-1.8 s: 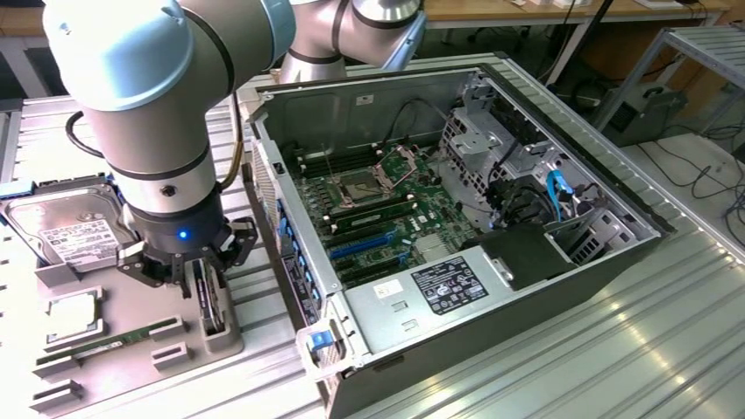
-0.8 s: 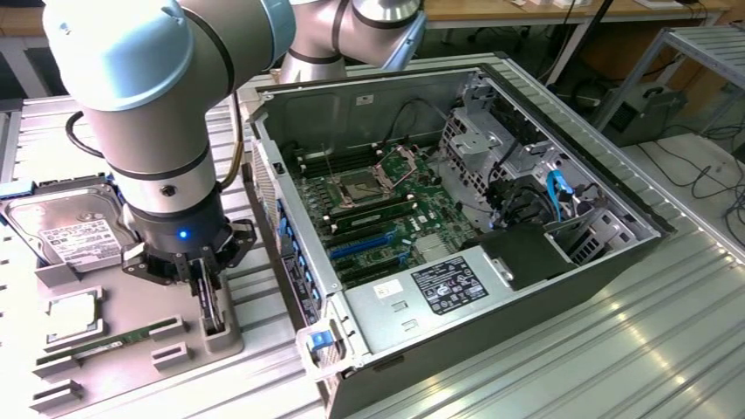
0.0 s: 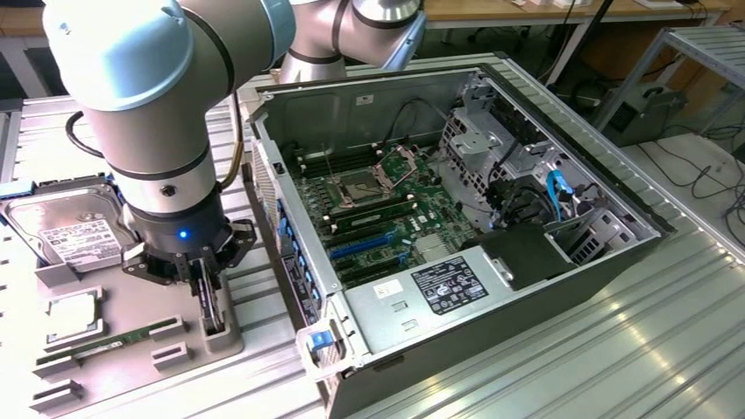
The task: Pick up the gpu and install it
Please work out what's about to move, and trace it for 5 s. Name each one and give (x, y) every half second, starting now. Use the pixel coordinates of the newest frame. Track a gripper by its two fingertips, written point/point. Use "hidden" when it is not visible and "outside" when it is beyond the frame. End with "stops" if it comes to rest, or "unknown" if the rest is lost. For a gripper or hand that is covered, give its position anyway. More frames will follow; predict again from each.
graphics card: (206, 292) (204, 288) (202, 284) (200, 280) (198, 277) (196, 271) (193, 264) (189, 256) (185, 248) (182, 239) (179, 230)
gripper: (213, 286)/(198, 290) (213, 283)/(197, 287) (211, 278)/(195, 282) (209, 273)/(193, 277) (207, 267)/(191, 272) (205, 262)/(188, 266) (203, 255)/(186, 259) (201, 247)/(183, 252) (198, 241)/(180, 245) (196, 234)/(177, 238) (193, 225)/(173, 229)

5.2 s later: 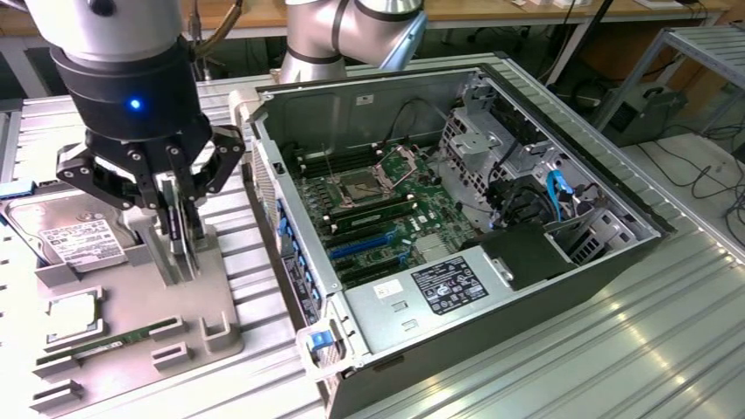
graphics card: (178, 226) (175, 218) (173, 210) (170, 203) (169, 197) (167, 192) (165, 186) (164, 181) stops
gripper: (192, 221)/(171, 225) (189, 213)/(168, 218) (187, 207)/(166, 211) (186, 203)/(164, 208) (184, 198)/(161, 202) (182, 193)/(159, 197) (179, 186)/(156, 190) (177, 179)/(153, 183) stops

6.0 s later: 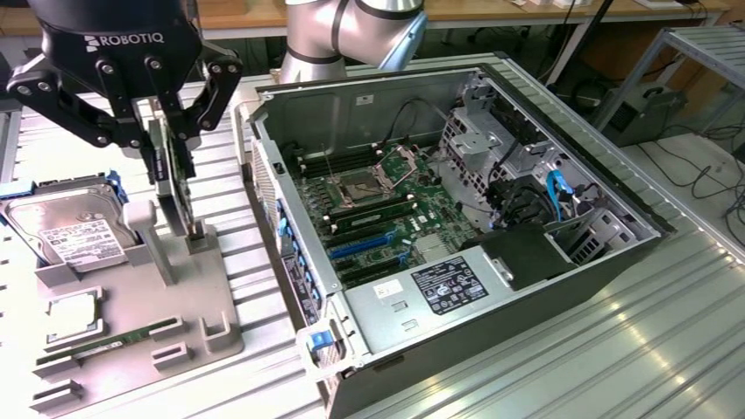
graphics card: (171, 177) (178, 175) (182, 174) (187, 174) (192, 173) (197, 171) (203, 170) (215, 167) (226, 165) (238, 163) (250, 160)
gripper: (187, 173)/(163, 177) (192, 172)/(168, 176) (195, 171)/(172, 176) (200, 171)/(177, 175) (204, 170)/(182, 175) (209, 170)/(186, 175) (215, 170)/(193, 174) (223, 169)/(202, 174) (235, 167)/(214, 171) (248, 165)/(227, 169) (261, 162)/(240, 167)

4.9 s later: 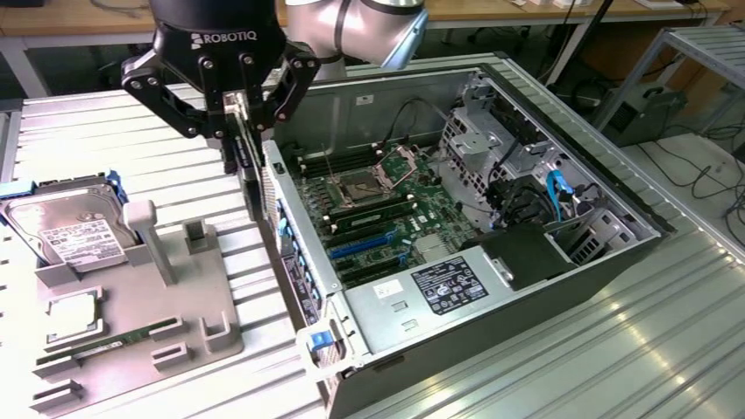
graphics card: (248, 161) (260, 158) (273, 156) (285, 154) (300, 151) (309, 150) (319, 148) (327, 147) (334, 146) (339, 145) (344, 144)
gripper: (258, 163)/(237, 167) (272, 160)/(251, 164) (284, 158)/(264, 162) (296, 156)/(276, 160) (306, 154)/(287, 158) (316, 152)/(297, 156) (322, 151)/(304, 154) (329, 149)/(311, 153) (335, 148)/(318, 152) (342, 147)/(324, 151) (350, 146)/(333, 149)

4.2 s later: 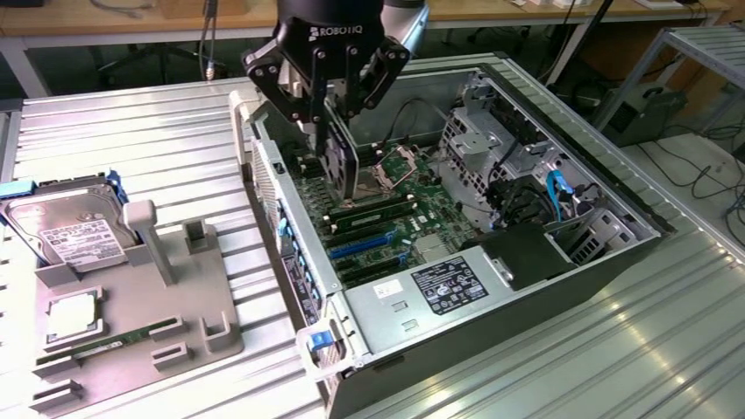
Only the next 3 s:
graphics card: (336, 145) (341, 144) (346, 143) (351, 142) (355, 141) (360, 140) (364, 140)
gripper: (338, 148)/(320, 151) (345, 146)/(328, 150) (351, 145)/(334, 149) (354, 145)/(337, 148) (357, 145)/(340, 148) (360, 144)/(343, 148) (363, 144)/(346, 148)

